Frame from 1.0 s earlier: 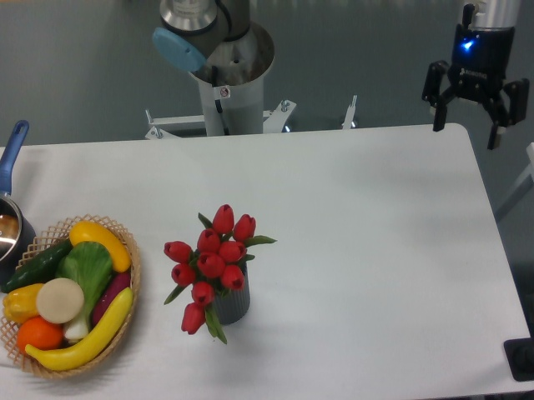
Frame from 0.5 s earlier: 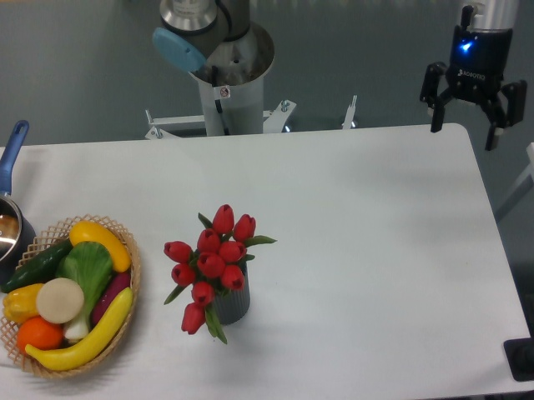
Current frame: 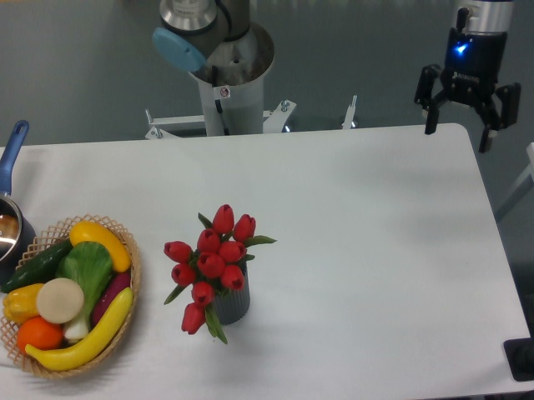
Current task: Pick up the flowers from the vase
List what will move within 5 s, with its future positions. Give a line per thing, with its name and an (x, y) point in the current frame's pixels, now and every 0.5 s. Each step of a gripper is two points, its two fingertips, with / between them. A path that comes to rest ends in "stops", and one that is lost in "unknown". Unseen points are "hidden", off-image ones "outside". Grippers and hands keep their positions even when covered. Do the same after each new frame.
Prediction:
gripper: (482, 148)/(431, 133) (466, 155)/(415, 139) (420, 178)/(369, 161) (371, 204)/(323, 180) (339, 215)/(292, 188) (320, 219)/(275, 189) (292, 244)/(251, 210) (270, 277)/(230, 241) (252, 283)/(215, 245) (241, 285)/(206, 246) (229, 281)/(210, 260)

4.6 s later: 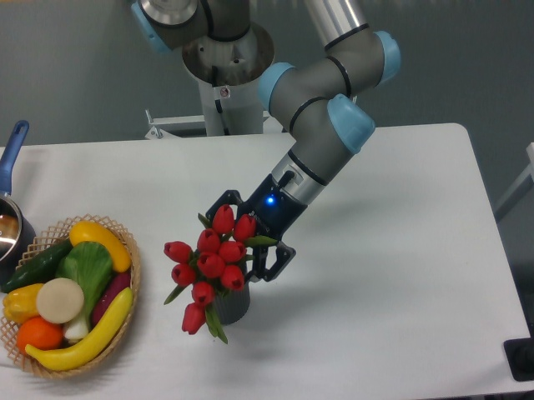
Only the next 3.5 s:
red tulip bouquet: (214, 267) (216, 267) (218, 266) (221, 249) (243, 222) (279, 194) (334, 179) (388, 180)
gripper: (241, 285)/(206, 247) (229, 280)/(210, 261) (227, 277)/(213, 260) (227, 261)/(210, 244) (240, 242)/(220, 224) (268, 218)/(246, 199) (308, 208)/(282, 190) (402, 216)/(374, 200)

